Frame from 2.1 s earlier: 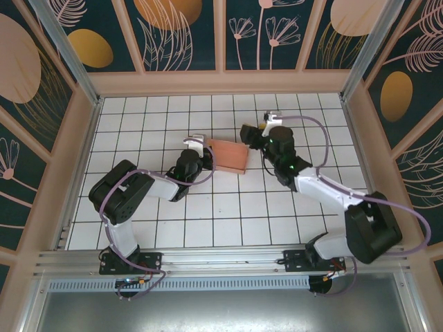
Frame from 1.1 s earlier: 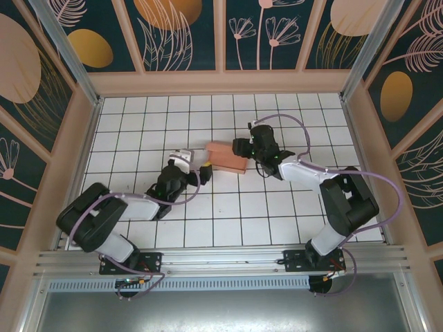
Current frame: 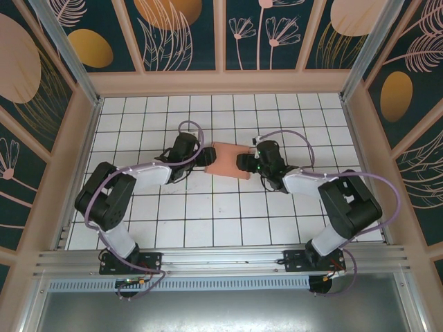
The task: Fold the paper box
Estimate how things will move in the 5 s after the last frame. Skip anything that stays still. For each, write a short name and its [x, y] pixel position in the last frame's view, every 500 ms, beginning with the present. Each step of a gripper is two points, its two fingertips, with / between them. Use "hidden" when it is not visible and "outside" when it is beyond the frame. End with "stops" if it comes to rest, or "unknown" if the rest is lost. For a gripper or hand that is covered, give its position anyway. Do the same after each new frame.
salmon pink paper box: [228, 160] [228, 160] [226, 160] [225, 160] [224, 158] [223, 155] [222, 154] [225, 150] [230, 142] [230, 135] [226, 133]
robot's left gripper: [199, 154]/[212, 153] [206, 158]/[213, 157] [206, 157]/[210, 156] [205, 157]/[208, 157] [203, 157]/[205, 156] [203, 157]/[205, 156] [200, 159]/[205, 157] [183, 147]/[201, 149] [182, 140]/[205, 154] [188, 144]/[206, 159] [193, 141]/[208, 154]
robot's right gripper: [240, 158]/[254, 158] [240, 155]/[253, 156] [240, 155]/[253, 156] [241, 153]/[252, 157] [238, 157]/[247, 162] [234, 151]/[239, 157] [235, 152]/[239, 157] [237, 150]/[240, 155] [243, 141]/[247, 145] [246, 135]/[249, 140] [244, 135]/[245, 140]

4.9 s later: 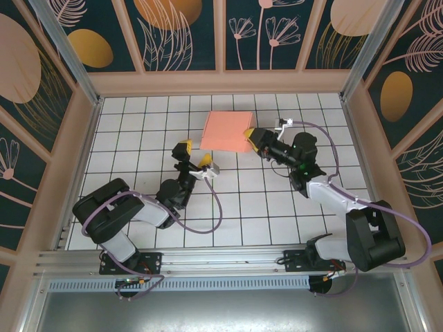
salmon pink paper box: [228, 131] [221, 139] [222, 141] [222, 144] [221, 151] [220, 159] [218, 169] [215, 184] stops
robot's left gripper: [191, 141]/[207, 154] [195, 141]/[208, 152] [198, 142]/[207, 150] [200, 144]/[206, 149] [197, 146]/[203, 152] [200, 157]/[206, 165] [196, 170]/[200, 179] [195, 184]/[198, 193] stops
robot's right gripper: [246, 133]/[247, 137] [241, 139]/[242, 144] [239, 143]/[240, 148] [240, 143]/[241, 148] [247, 138]/[251, 144] [261, 143]/[270, 144] [244, 163]/[255, 153] [237, 170]/[246, 160] [236, 176]/[242, 168] [237, 174]/[237, 174] [236, 174]/[238, 172]

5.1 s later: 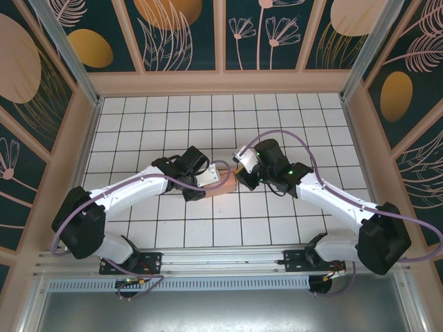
robot's left gripper: [198, 184]/[201, 193] [198, 184]/[201, 193] [198, 184]/[201, 192] [200, 183]/[203, 191] [200, 181]/[204, 189] [199, 181]/[204, 189] [199, 181]/[203, 189] [198, 168]/[209, 183] [174, 151]/[199, 162] [183, 174]/[190, 177] [187, 175]/[194, 178]

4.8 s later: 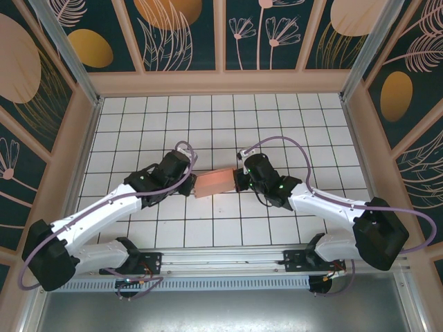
robot's left gripper: [186, 175]/[192, 178] [187, 177]/[192, 179] [189, 178]/[189, 178] [191, 176]/[191, 176] [193, 173]/[193, 173] [193, 171]/[193, 171] [193, 176]/[193, 176] [194, 175]/[194, 175] [198, 174]/[198, 174] stops
robot's right gripper: [236, 172]/[236, 172] [236, 172]/[236, 172] [235, 172]/[235, 172] [235, 172]/[235, 172] [236, 171]/[236, 171] [236, 172]/[236, 172] [235, 173]/[236, 173] [231, 175]/[237, 173] [222, 160]/[240, 155] [232, 166]/[247, 160] [247, 172]/[255, 167]

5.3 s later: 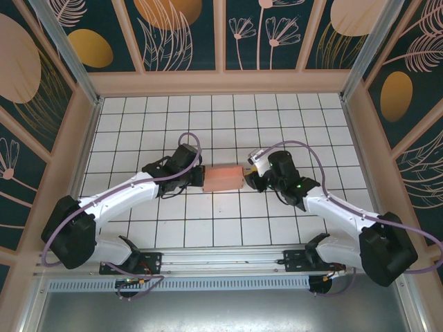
salmon pink paper box: [223, 178] [224, 178] [225, 178] [226, 178] [227, 176] [229, 174] [232, 173] [233, 172] stops
robot's left gripper: [201, 175]/[201, 175] [202, 175]/[202, 175] [203, 175]/[203, 175] [204, 175]/[204, 175] [204, 174]/[204, 174] [205, 172]/[205, 172] [207, 170]/[207, 170] [210, 169]/[211, 169] stops
robot's right gripper: [246, 175]/[252, 170] [245, 174]/[251, 170] [246, 168]/[246, 168] [246, 167]/[246, 167] [245, 162]/[246, 162] [246, 161]/[246, 161] [248, 158]/[249, 158] [253, 160]/[253, 160] stops

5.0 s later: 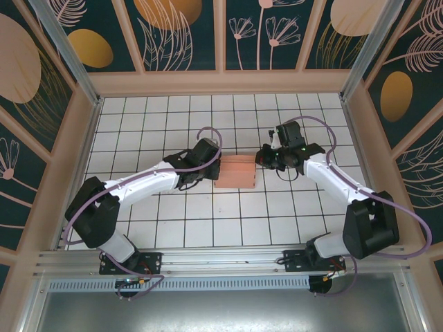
robot's left gripper: [212, 168]/[213, 168] [212, 167]/[212, 167] [213, 167]/[213, 167] [213, 166]/[214, 167] [213, 166]/[214, 166] [213, 166]/[213, 166] [212, 165]/[213, 165] [213, 164]/[214, 165] [213, 165]/[213, 165] [206, 167]/[213, 169] [199, 174]/[212, 176]

